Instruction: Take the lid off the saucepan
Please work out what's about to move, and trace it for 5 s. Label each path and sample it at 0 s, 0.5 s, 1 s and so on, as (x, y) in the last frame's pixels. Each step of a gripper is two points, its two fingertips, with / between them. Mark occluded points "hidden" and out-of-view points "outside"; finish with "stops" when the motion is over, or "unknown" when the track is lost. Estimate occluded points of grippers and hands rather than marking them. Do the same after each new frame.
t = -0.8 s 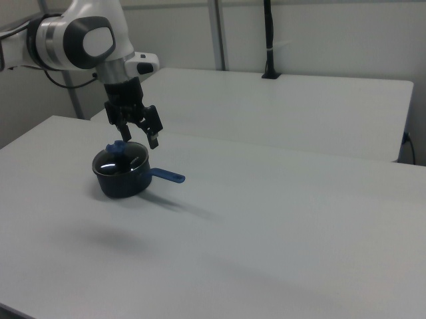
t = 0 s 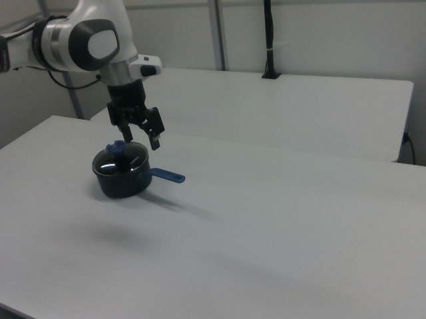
glass lid with blue knob: (120, 158) (120, 158) (120, 158) (120, 158) (119, 156) (123, 164) (129, 174) (132, 183) (133, 193) (147, 202) (164, 211)
dark blue saucepan: (127, 171) (127, 171) (127, 171) (127, 171) (127, 171) (128, 172) (128, 172) (133, 170) (142, 167) stops
robot gripper: (128, 141)/(156, 149) (118, 136)/(141, 145) (111, 135)/(131, 145) (108, 138)/(125, 147) (108, 143)/(120, 150) (114, 152)/(127, 159) (120, 162)/(135, 167) (123, 172)/(140, 177) (123, 181)/(141, 188) (136, 190)/(155, 197) (153, 198)/(173, 206)

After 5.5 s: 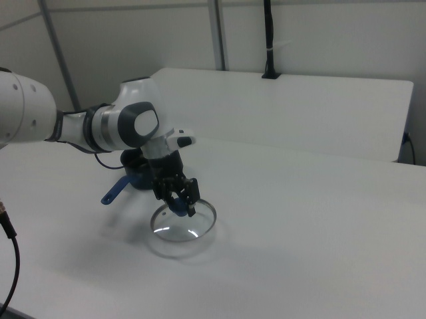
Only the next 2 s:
glass lid with blue knob: (183, 220) (184, 224) (184, 228) (186, 230) (187, 231)
robot gripper: (170, 207)/(192, 215) (171, 212)/(193, 220) (171, 216)/(193, 224) (163, 193)/(186, 201) (150, 153)/(175, 161)

